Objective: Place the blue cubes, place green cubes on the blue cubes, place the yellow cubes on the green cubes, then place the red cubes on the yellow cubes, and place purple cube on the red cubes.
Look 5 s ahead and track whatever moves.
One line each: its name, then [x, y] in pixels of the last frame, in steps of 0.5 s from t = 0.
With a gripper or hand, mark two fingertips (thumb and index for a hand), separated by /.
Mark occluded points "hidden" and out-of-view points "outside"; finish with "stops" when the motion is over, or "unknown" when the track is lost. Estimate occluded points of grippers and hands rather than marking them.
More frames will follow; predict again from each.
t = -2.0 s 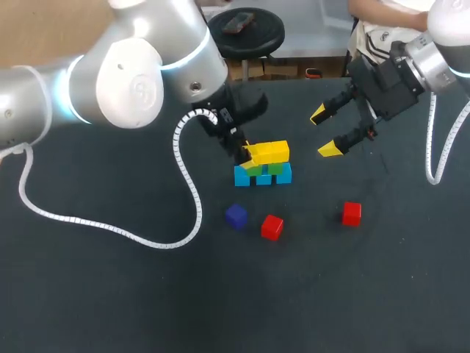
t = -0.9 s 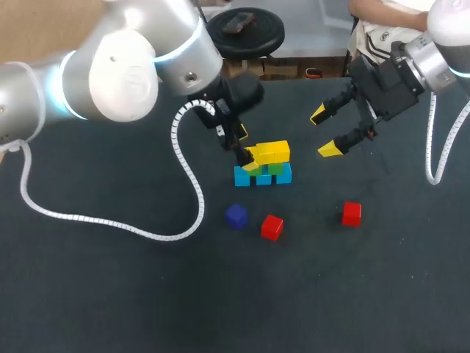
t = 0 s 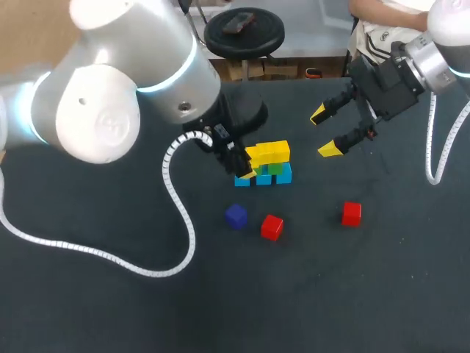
robot's left gripper: [246, 160]/[249, 175] [249, 174]/[249, 175] [253, 174]/[253, 174] [252, 171]/[252, 171] [252, 169]/[252, 169] [252, 168]/[252, 168] [254, 166]/[254, 166] [253, 165]/[253, 165] [258, 161]/[258, 161] [260, 150]/[260, 151] [230, 150]/[235, 161]

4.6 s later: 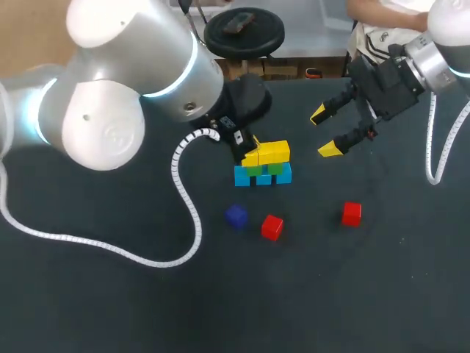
robot's left gripper: [255, 148]/[255, 148] [226, 148]/[234, 165] [219, 141]/[225, 178] [208, 135]/[212, 170] [201, 130]/[206, 163] [201, 124]/[203, 155] [200, 120]/[203, 151] [194, 113]/[195, 143] stops
robot's right gripper: [321, 152]/[314, 122] [321, 152]/[314, 122] [321, 152]/[314, 122] [321, 152]/[314, 122] [321, 152]/[314, 122] [321, 152]/[314, 122] [321, 152]/[314, 122] [321, 152]/[314, 122] [321, 152]/[314, 122] [348, 169]/[344, 140] [370, 212]/[363, 179]

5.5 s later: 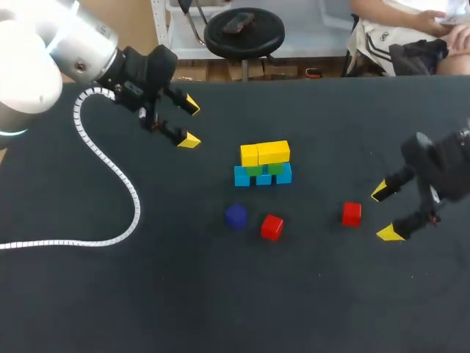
red cube: [352, 214] [352, 214] [352, 214] [352, 215] [351, 211] [340, 187] [316, 155] [295, 143] [284, 141] [283, 144] [280, 143]
robot's right gripper: [381, 235]/[376, 199] [371, 243]/[368, 206] [362, 232]/[358, 197] [357, 229]/[353, 200] [354, 217]/[352, 205] [350, 192]/[346, 179] [321, 157]/[316, 145] [298, 144]/[293, 134] [289, 143]/[283, 132] [287, 145]/[282, 134] [282, 145]/[277, 134]

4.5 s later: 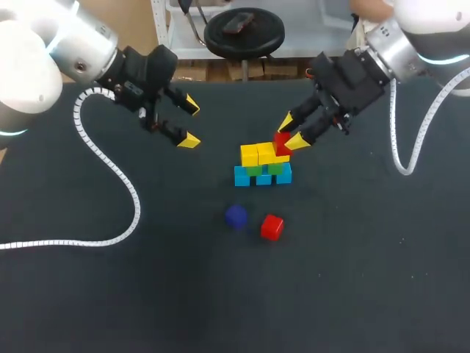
red cube: [283, 144] [280, 143] [277, 142] stops
robot's right gripper: [287, 145]/[282, 134] [282, 145]/[277, 134] [280, 143]/[275, 133] [278, 143]/[274, 133] [278, 143]/[274, 134] [277, 142]/[273, 133] [277, 141]/[273, 132] [278, 145]/[271, 130] [288, 141]/[277, 114] [313, 141]/[302, 112] [345, 143]/[332, 113]

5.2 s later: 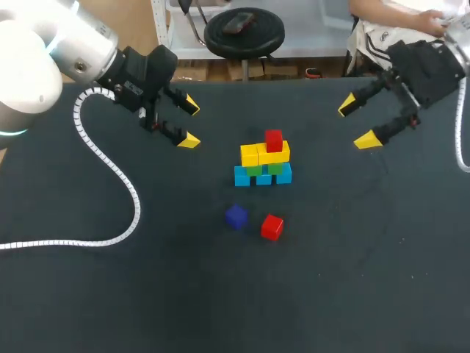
robot's left gripper: [195, 112]/[195, 143] [195, 112]/[195, 143] [195, 112]/[195, 143] [195, 112]/[195, 143] [195, 112]/[195, 143] [195, 112]/[195, 143] [195, 112]/[195, 143] [195, 112]/[195, 143] [227, 115]/[217, 152] [235, 143]/[219, 178] [257, 177]/[241, 210]
robot's right gripper: [356, 144]/[342, 114] [361, 155]/[347, 125] [362, 156]/[348, 126] [362, 149]/[348, 118] [367, 145]/[353, 114] [363, 137]/[348, 104] [354, 135]/[340, 103] [348, 130]/[333, 100] stops

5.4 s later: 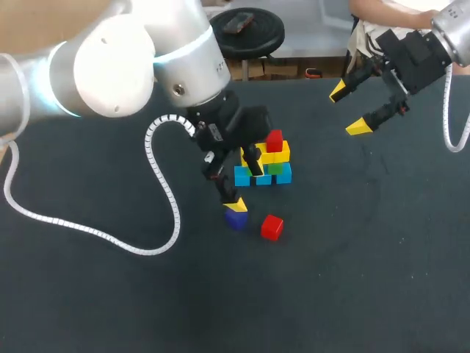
hand on the left: [442, 15]/[449, 29] [442, 15]/[449, 29] [442, 15]/[449, 29] [442, 15]/[449, 29] [441, 14]/[449, 28] [441, 14]/[448, 26] [441, 14]/[448, 26] [441, 14]/[448, 26] [441, 13]/[448, 25] [442, 10]/[448, 21] [443, 7]/[448, 17]
robot's left gripper: [258, 176]/[242, 208] [258, 176]/[242, 208] [272, 200]/[257, 236] [273, 216]/[258, 258] [282, 210]/[267, 249] [288, 218]/[274, 255] [286, 220]/[274, 255] [283, 215]/[271, 251] [277, 214]/[267, 249] [276, 213]/[267, 247] [274, 224]/[271, 236]

